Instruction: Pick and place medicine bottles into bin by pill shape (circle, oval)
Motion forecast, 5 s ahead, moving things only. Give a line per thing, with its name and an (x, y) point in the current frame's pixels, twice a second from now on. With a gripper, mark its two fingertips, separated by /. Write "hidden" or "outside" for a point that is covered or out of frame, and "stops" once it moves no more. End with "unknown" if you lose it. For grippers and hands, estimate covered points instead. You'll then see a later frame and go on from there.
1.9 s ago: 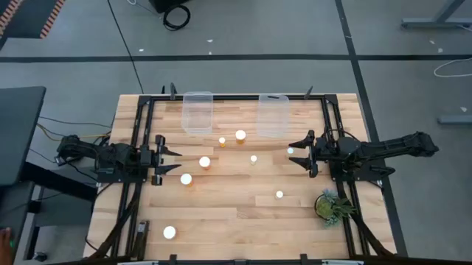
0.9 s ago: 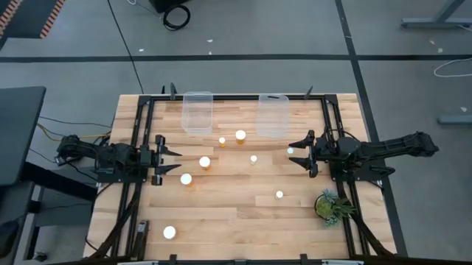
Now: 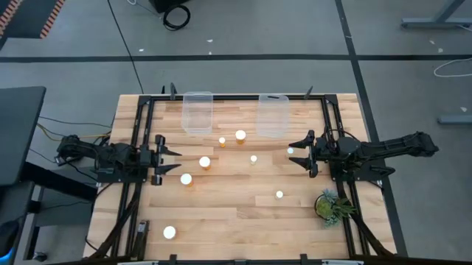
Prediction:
robot's left gripper: (182, 155)/(182, 164) (183, 156)/(181, 164) (184, 162)/(182, 170) (190, 167)/(189, 174) (193, 164)/(193, 172) (195, 164)/(197, 171) (201, 159)/(204, 167) (199, 155)/(205, 166) (194, 156)/(200, 166) (196, 159)/(202, 169) (200, 158)/(206, 169)

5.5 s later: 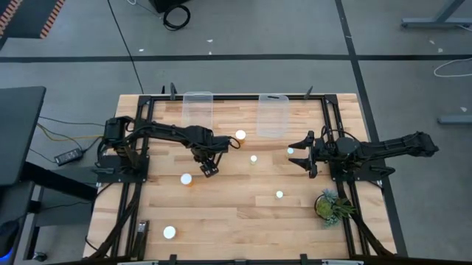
robot's left gripper: (203, 159)/(207, 167) (203, 159)/(207, 167) (205, 158)/(209, 166) (210, 154)/(214, 162) (210, 146)/(215, 154) (208, 138)/(213, 146) (210, 127)/(215, 134) (212, 116)/(217, 123) (205, 106)/(211, 112) (200, 99)/(207, 104) (200, 101)/(206, 106)

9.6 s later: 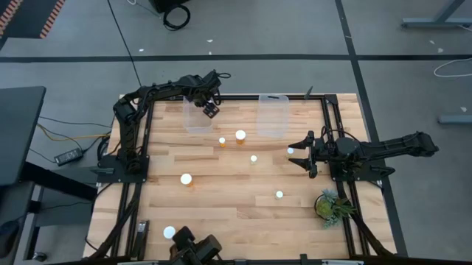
robot's left gripper: (201, 102)/(209, 109) (201, 98)/(207, 106) (202, 98)/(207, 104) (201, 98)/(207, 105) (198, 101)/(204, 108) (198, 101)/(203, 107) (201, 99)/(206, 106) (209, 102)/(215, 110) (221, 103)/(227, 112) (231, 112)/(237, 122) (237, 123)/(242, 134)

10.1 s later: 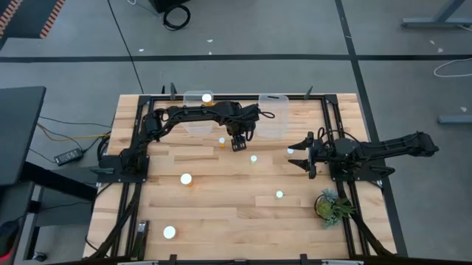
large white-capped amber bottle: hidden hidden hidden hidden hidden (221, 116) (213, 108) (210, 103) stops
robot's left gripper: (238, 132)/(240, 141) (242, 127)/(244, 136) (244, 121)/(246, 130) (237, 121)/(239, 131) (230, 118)/(233, 128) (220, 110)/(224, 119) (212, 101)/(216, 109) (209, 96)/(214, 104) (207, 93)/(212, 101) (206, 91)/(211, 100) (206, 96)/(211, 104)

